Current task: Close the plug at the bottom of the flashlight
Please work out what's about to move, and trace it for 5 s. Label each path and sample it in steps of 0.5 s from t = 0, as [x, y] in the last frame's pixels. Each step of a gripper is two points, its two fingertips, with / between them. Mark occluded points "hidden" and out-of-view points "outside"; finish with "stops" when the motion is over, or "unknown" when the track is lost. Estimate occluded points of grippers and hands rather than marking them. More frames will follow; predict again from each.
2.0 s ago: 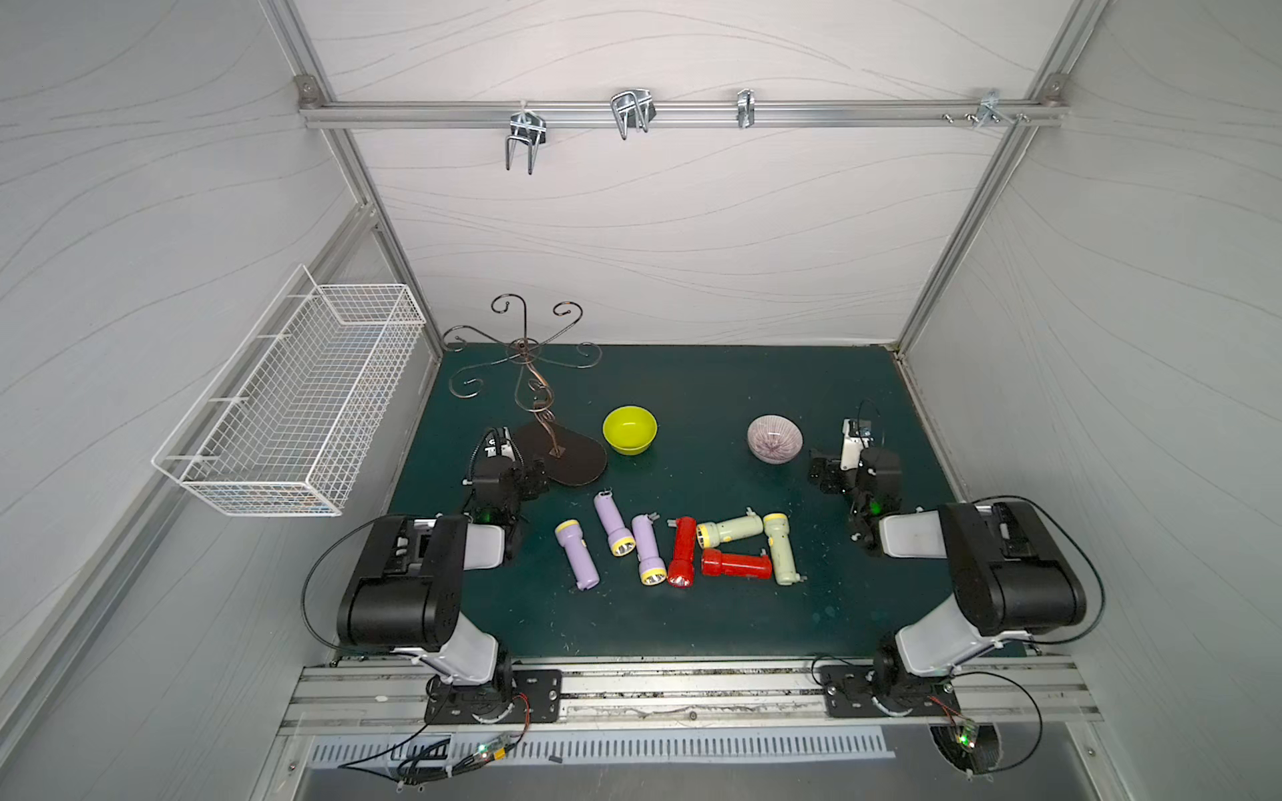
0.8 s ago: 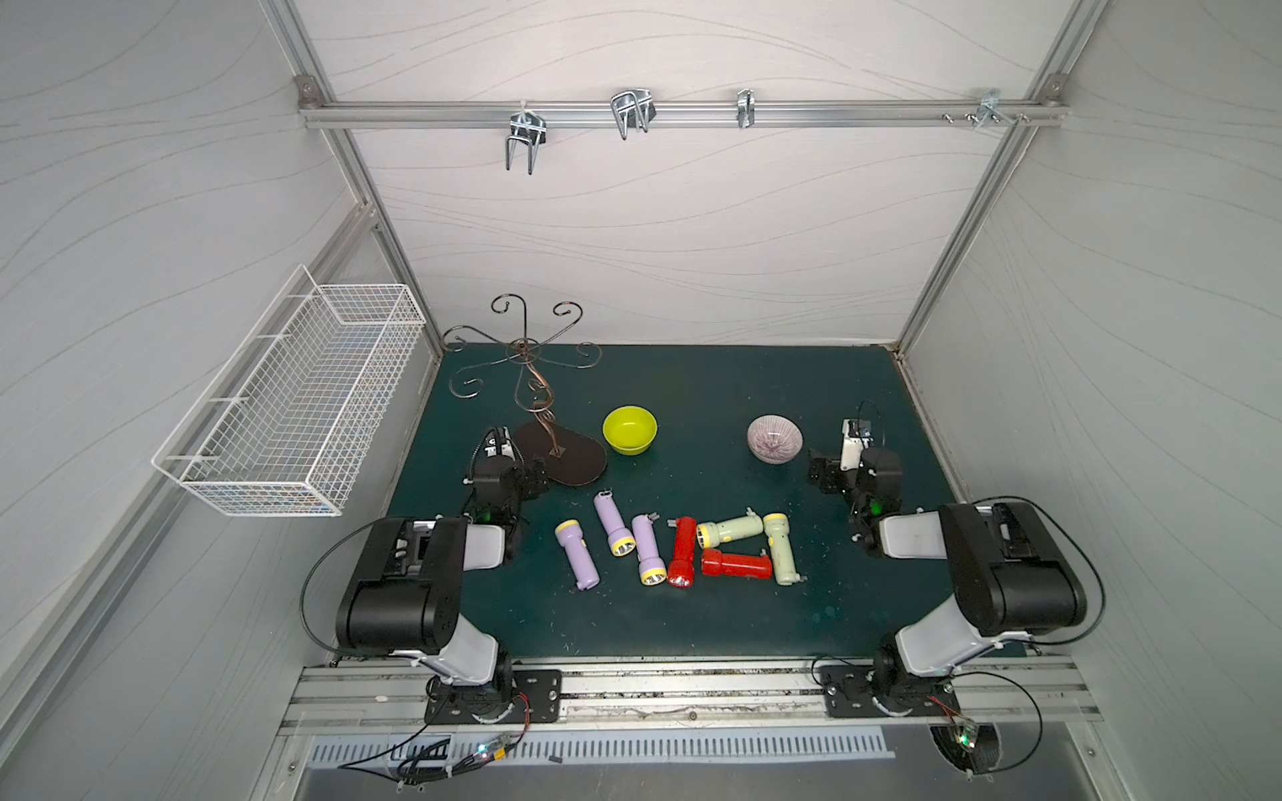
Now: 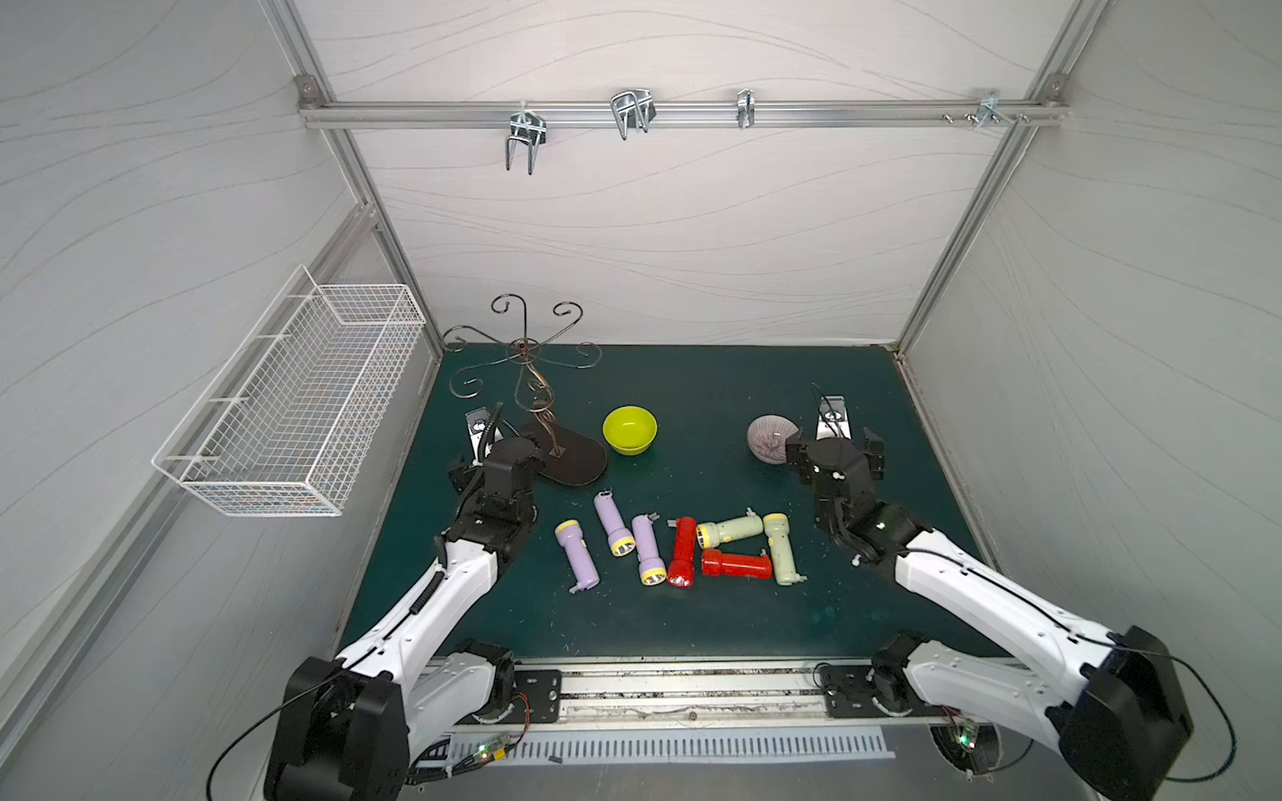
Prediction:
pale green flashlight: [781, 549] [781, 549] [781, 549] [781, 549] [781, 549] [781, 549] [781, 549] [786, 535] [780, 499] [773, 464] [762, 444]
left gripper: [459, 455]/[537, 453] [473, 433]/[553, 435] [479, 437]/[557, 443] [495, 447]/[561, 467] [527, 513]/[579, 511] [602, 534]/[637, 530] [633, 538]/[667, 532] [644, 532]/[674, 524] [667, 515]/[687, 504] [690, 498]/[700, 483] [713, 481]/[720, 461]
right gripper: [791, 443]/[873, 437] [827, 473]/[907, 473] [815, 521]/[877, 511] [801, 547]/[847, 537] [785, 545]/[825, 543] [781, 541]/[817, 539] [772, 541]/[806, 541] [773, 529]/[797, 531] [767, 491]/[782, 497] [760, 452]/[766, 463] [749, 431]/[752, 445]

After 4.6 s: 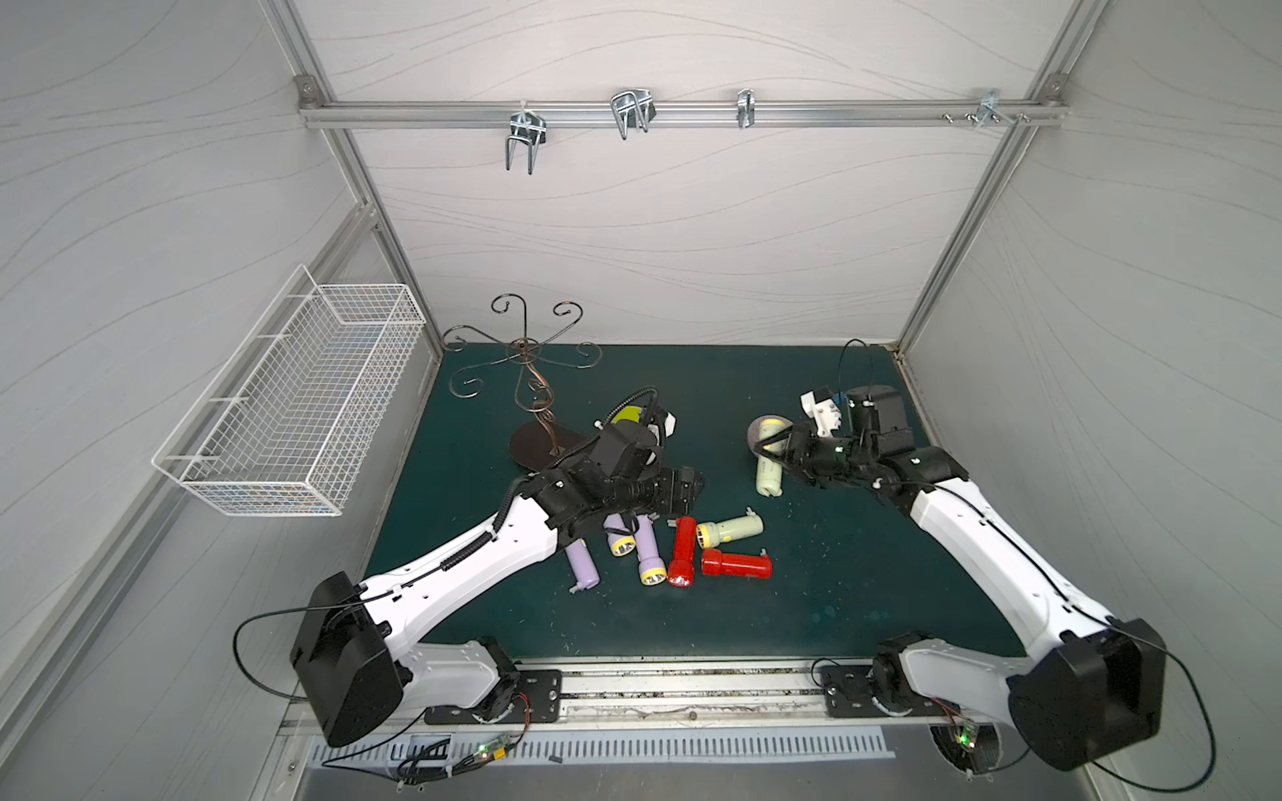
pale green flashlight: [771, 457] [759, 441] [748, 426] [769, 448] [811, 550] [824, 557] [815, 555] [798, 546] [794, 545] [800, 549] [818, 558]
left gripper: [695, 495]/[703, 479] [717, 477]/[724, 457] [739, 460]/[745, 435] [728, 458]/[734, 434] [712, 474]/[722, 451] [707, 485]/[716, 463] [709, 510]/[720, 490] [735, 584]/[754, 562] [775, 596]/[791, 579] [784, 603]/[800, 587] [795, 605]/[811, 587]
right gripper: [759, 445]/[763, 457] [746, 427]/[750, 442] [734, 410]/[736, 427] [755, 434]/[759, 447] [802, 534]/[823, 546] [816, 539]/[842, 556] [813, 525]/[848, 551] [821, 509]/[845, 529] [796, 479]/[817, 494] [789, 487]/[808, 501] [793, 492]/[813, 506]

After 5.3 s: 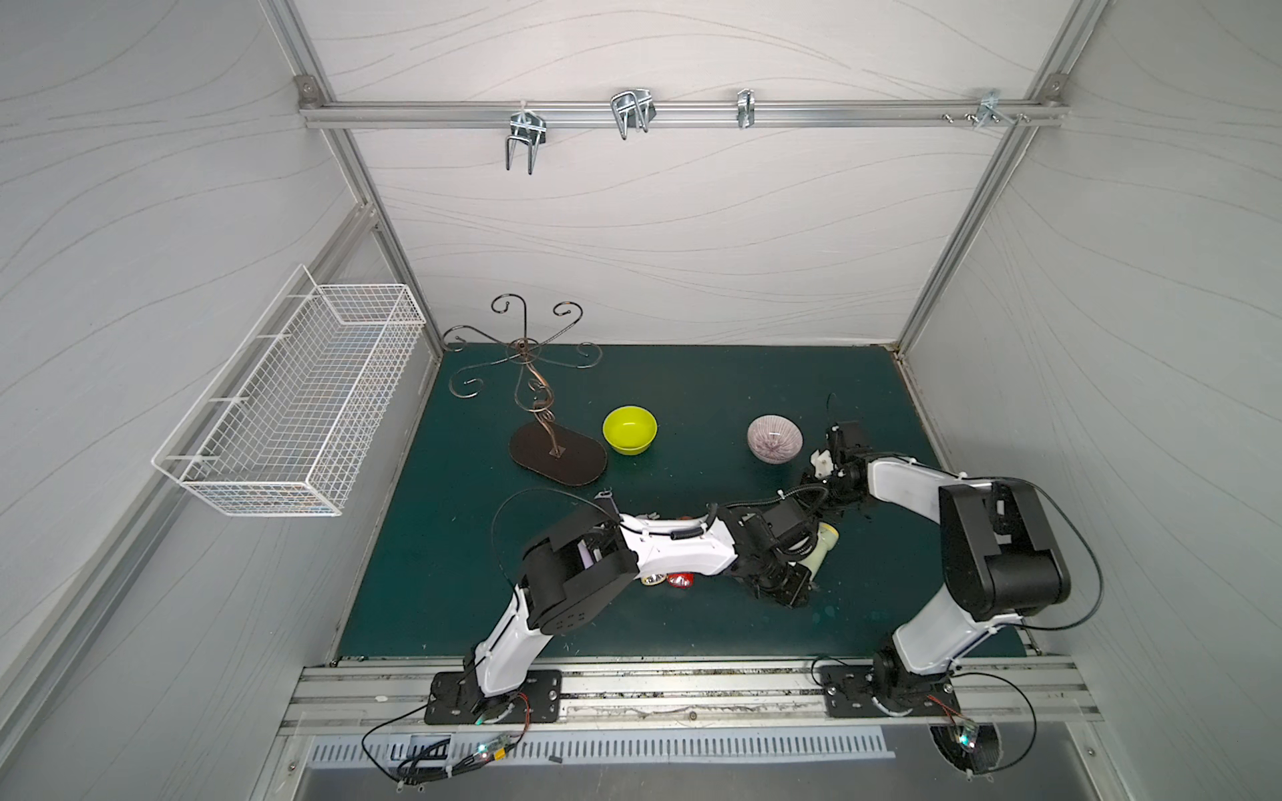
pale green flashlight: [815, 557] [819, 551] [828, 545] [835, 546] [838, 555] [829, 554] [815, 545] [815, 545] [815, 545] [812, 543] [801, 524]
left gripper: [795, 605]/[811, 589] [805, 591]/[819, 573] [787, 561]/[802, 545] [791, 565]/[807, 546] [812, 582]/[828, 559] [807, 556]/[824, 540] [796, 533]/[814, 521] [807, 539]/[832, 532] [801, 548]/[837, 552] [796, 543]/[829, 553] [784, 525]/[816, 532]
right gripper: [803, 497]/[823, 509] [817, 511]/[839, 523] [833, 513]/[854, 533] [849, 517]/[867, 543] [855, 527]/[872, 555] [843, 535]/[861, 562] [843, 528]/[862, 555] [859, 514]/[879, 544] [878, 514]/[898, 550] stops

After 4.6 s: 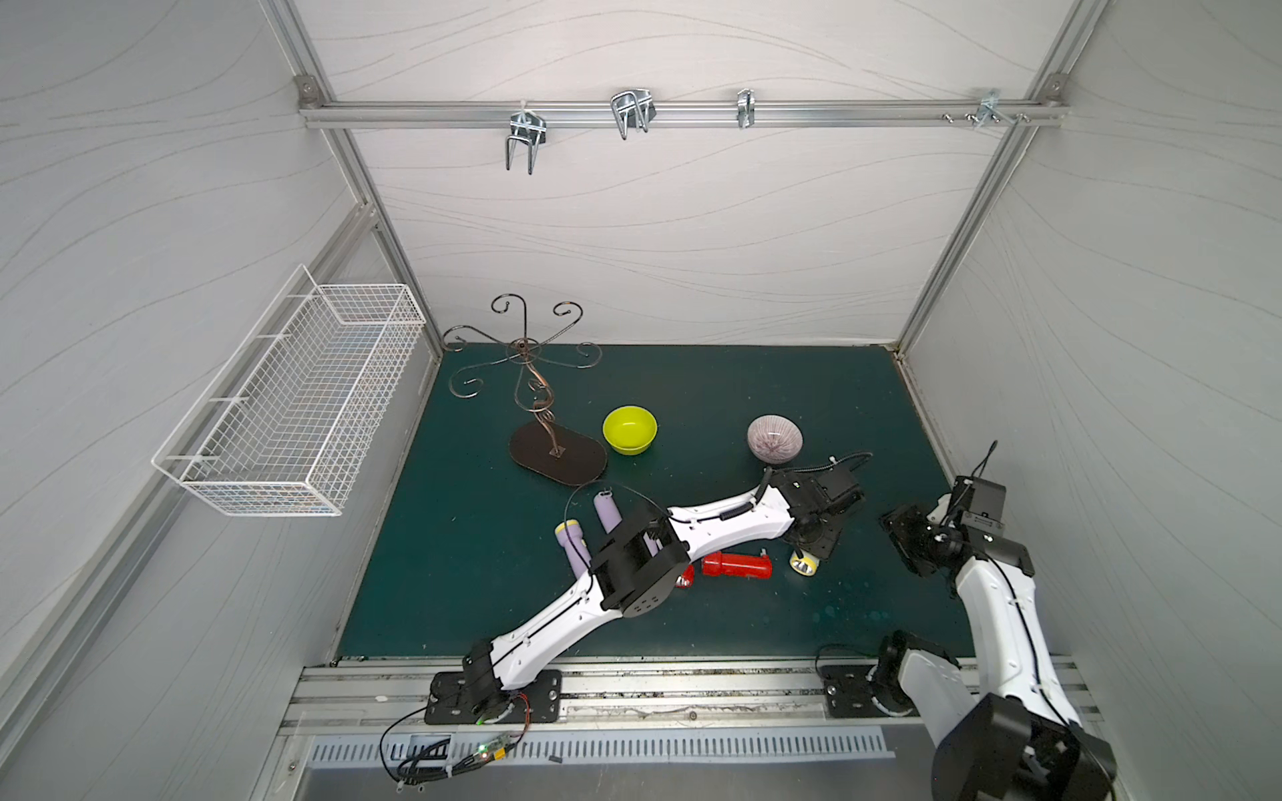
pale green flashlight: [811, 543] [799, 521] [786, 500] [763, 486] [736, 474] [723, 469] [722, 469] [721, 470] [726, 475] [709, 478] [684, 478]
left gripper: [795, 543]/[827, 553] [783, 522]/[814, 529] [770, 502]/[801, 505] [748, 493]/[777, 491] [723, 489]/[748, 481] [711, 487]/[735, 477] [711, 487]/[735, 477] [711, 488]/[735, 477] [714, 490]/[737, 478] [703, 491]/[727, 474] [683, 493]/[704, 476]
right gripper: [879, 519]/[901, 555] [873, 520]/[896, 556] [867, 520]/[891, 556] [828, 495]/[845, 523] [777, 459]/[785, 476] [748, 443]/[752, 456] [735, 443]/[739, 454] [726, 444]/[730, 455] [727, 445]/[731, 457] [757, 437]/[761, 448] [763, 431]/[764, 449]

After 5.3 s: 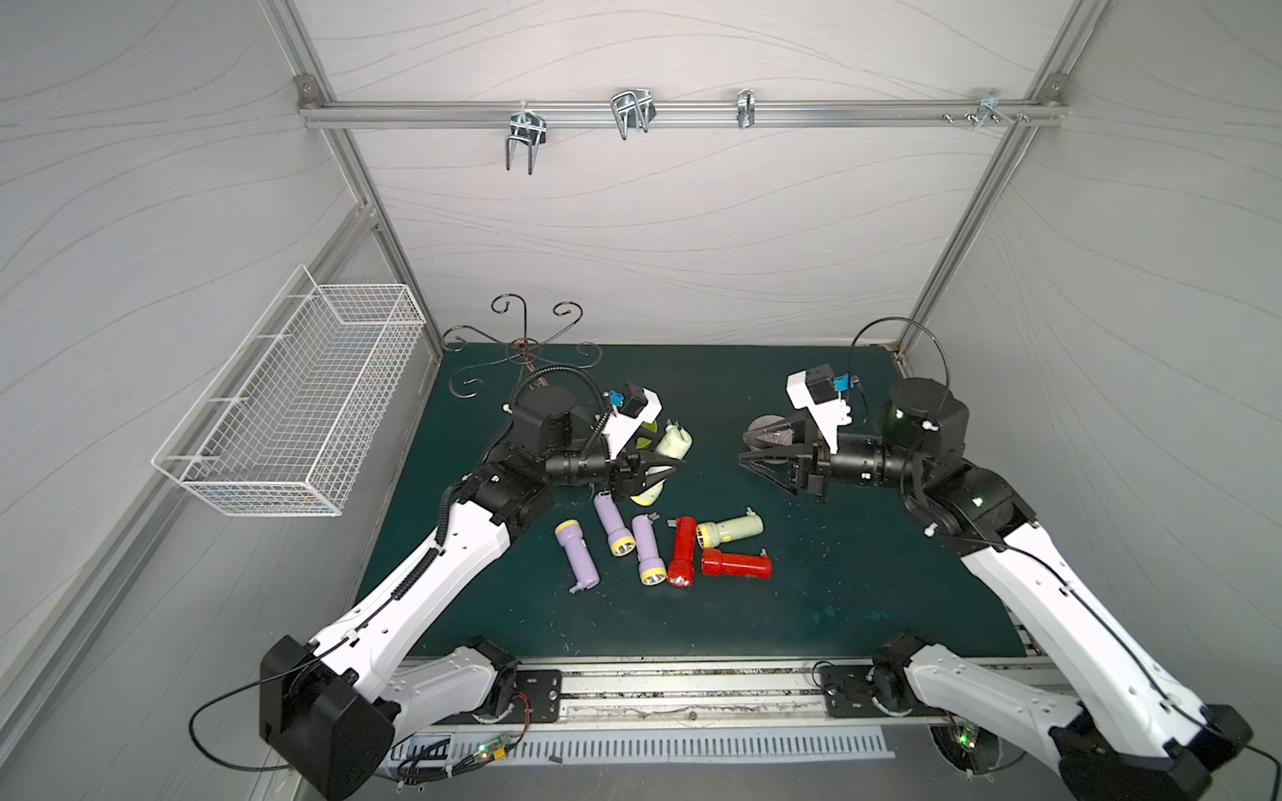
right gripper: [743, 437]/[739, 463] [709, 424]/[705, 453] [692, 425]/[690, 457] [687, 436]/[687, 470] [683, 445]/[685, 480] [683, 445]/[685, 477] [683, 446]/[685, 479] [686, 439]/[686, 478] [691, 425]/[689, 466] [690, 419]/[689, 453] [690, 413]/[689, 439]

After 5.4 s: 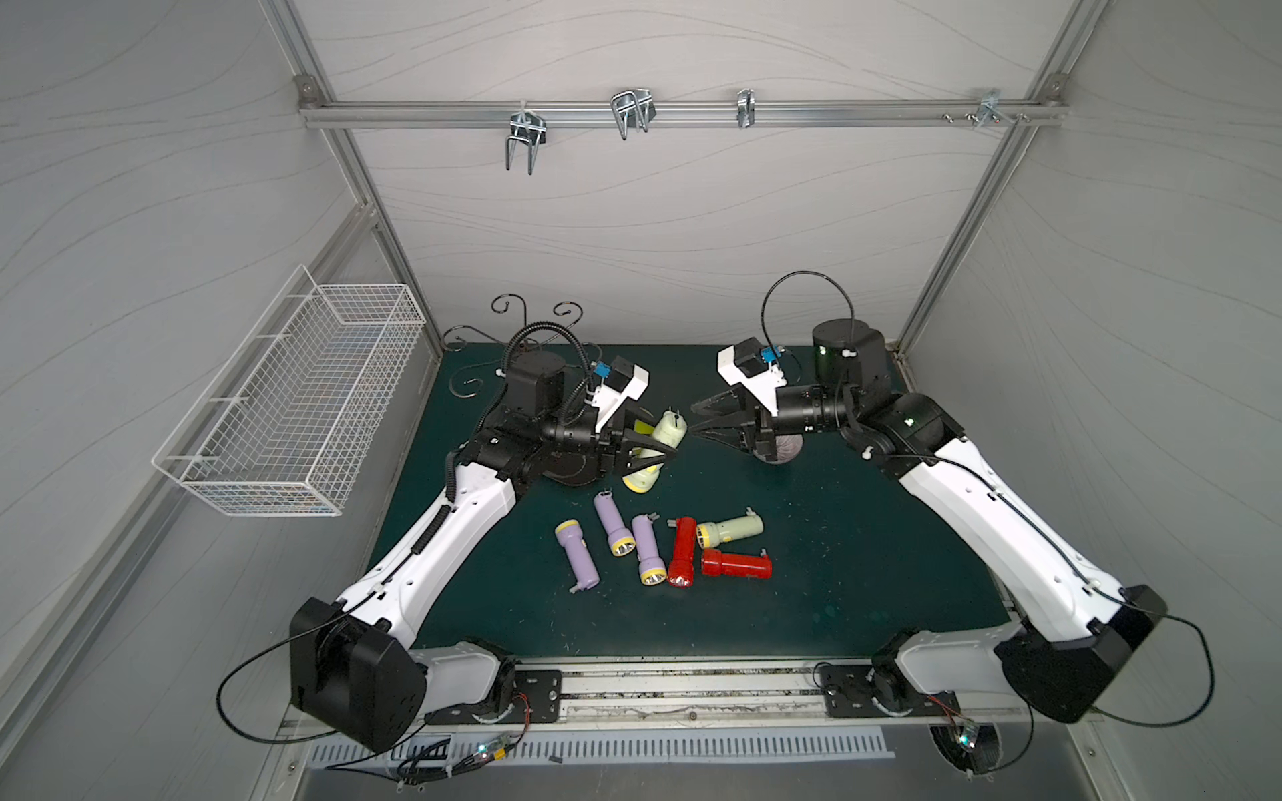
right gripper: [689, 409]/[689, 429] [673, 411]/[675, 442] [667, 413]/[669, 441] [665, 413]/[667, 439] [665, 408]/[666, 439] [667, 403]/[667, 443] [666, 414]/[668, 450] [659, 428]/[660, 449] [658, 429]/[658, 446] [668, 405]/[669, 444] [659, 417]/[661, 455]

